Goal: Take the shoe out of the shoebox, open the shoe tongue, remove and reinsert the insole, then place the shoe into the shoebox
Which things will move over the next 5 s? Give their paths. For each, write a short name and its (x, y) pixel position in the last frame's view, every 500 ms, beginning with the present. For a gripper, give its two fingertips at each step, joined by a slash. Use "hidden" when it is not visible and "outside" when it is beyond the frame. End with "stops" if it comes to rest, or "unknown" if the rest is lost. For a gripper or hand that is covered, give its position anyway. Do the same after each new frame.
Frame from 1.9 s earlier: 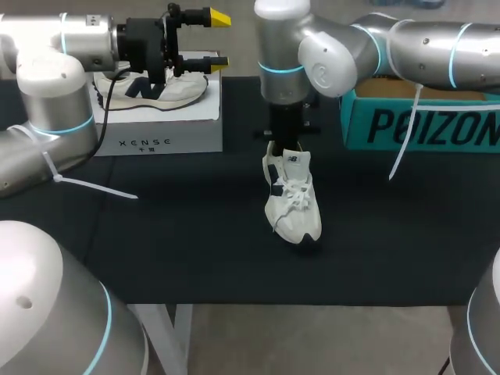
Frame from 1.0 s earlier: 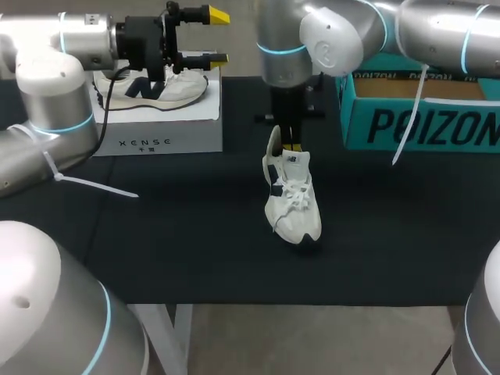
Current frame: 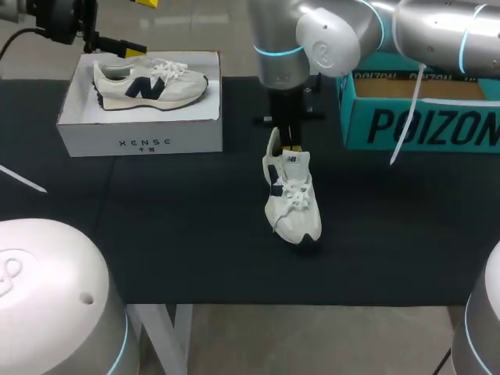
robot's right gripper: (293, 154)/(293, 154) (287, 160)/(287, 160) (281, 164)/(297, 163) (270, 166)/(307, 165) (269, 169)/(306, 168) (269, 170)/(308, 170) (270, 176)/(302, 178) (295, 179)/(298, 179) (294, 173)/(294, 173) (288, 159)/(288, 159) (283, 139)/(283, 139)

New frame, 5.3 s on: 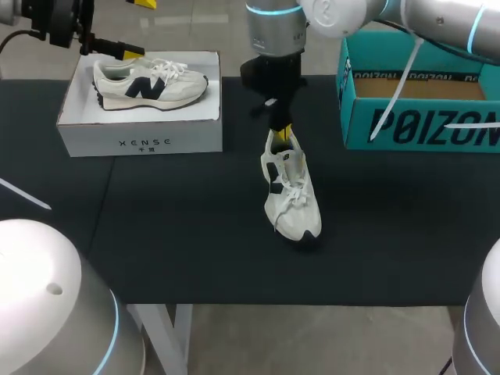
white sneaker: (290, 185) (290, 185) (290, 185) (290, 185) (286, 184) (278, 180) (274, 161) (281, 143) (280, 120) (292, 84) (320, 60)
robot's right gripper: (282, 139)/(282, 139) (292, 128)/(292, 128) (281, 137)/(280, 117) (288, 137)/(285, 111) (280, 149)/(276, 125) (283, 151)/(281, 137) (288, 131)/(289, 128) (309, 108)/(312, 104) (327, 102)/(332, 99) (337, 83)/(342, 81) (379, 42)/(385, 40)

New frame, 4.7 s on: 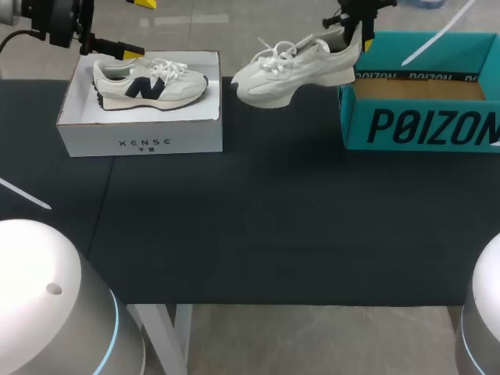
white sneaker: (297, 70) (342, 54) (384, 42) (400, 40) (423, 40) (433, 65) (437, 91) (438, 106) stops
robot's right gripper: (352, 57)/(358, 56) (402, 38)/(409, 36) (449, 34)/(456, 33) (451, 34)/(458, 33) (487, 29)/(493, 29) (495, 56)/outside (496, 88)/outside (490, 110)/(496, 109) (485, 105)/outside (479, 64)/outside (478, 34)/outside

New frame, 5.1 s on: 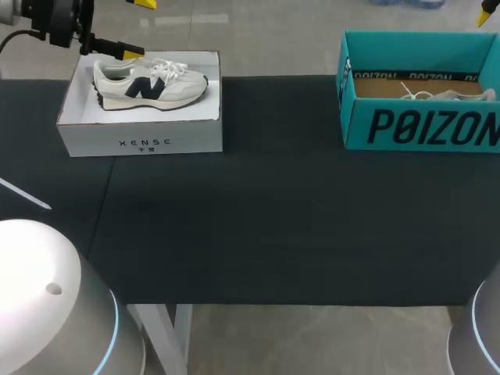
robot's left gripper: (155, 10)/(145, 52) (155, 10)/(145, 52) (155, 10)/(145, 52) outside/(172, 36) outside/(157, 29) (110, 0)/(114, 38) (102, 1)/(118, 32) (94, 1)/(122, 23) (75, 12)/(110, 22) (72, 28)/(107, 28) (79, 46)/(112, 37)

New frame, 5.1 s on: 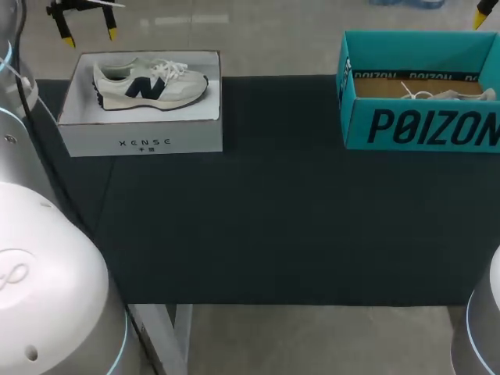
white sneaker: (149, 85) (149, 85) (149, 85) (149, 85) (149, 85) (149, 85) (149, 85) (149, 85) (151, 89) (149, 77) (150, 58)
robot's left gripper: (78, 46)/(111, 39) (79, 43)/(113, 46) (76, 47)/(109, 50) (89, 65)/(111, 67) (89, 66)/(110, 66) (88, 69)/(106, 69) (89, 75)/(105, 75) (92, 84)/(107, 84) (97, 87)/(105, 87) (95, 85)/(100, 85) (92, 63)/(97, 63)

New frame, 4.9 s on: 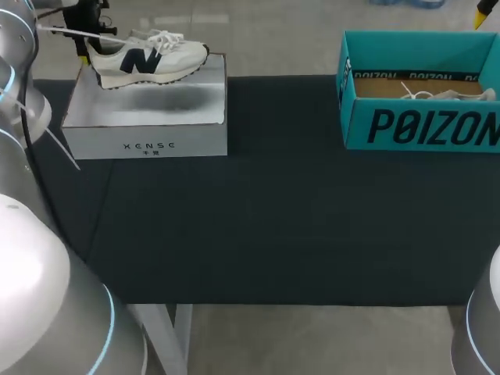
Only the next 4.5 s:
white sneaker: (146, 61) (169, 31) (180, 7) (208, 9) (250, 48) (284, 106) (307, 149) (315, 168) (319, 179) (323, 186)
robot's left gripper: (92, 65)/(96, 65) (116, 44)/(122, 44) (114, 17)/(119, 17) (142, 21)/(148, 21) (174, 57)/(180, 57) (210, 112)/(216, 113) (231, 143)/(237, 144) (235, 161)/(241, 162) (252, 171)/(257, 172) (250, 190)/(257, 190)

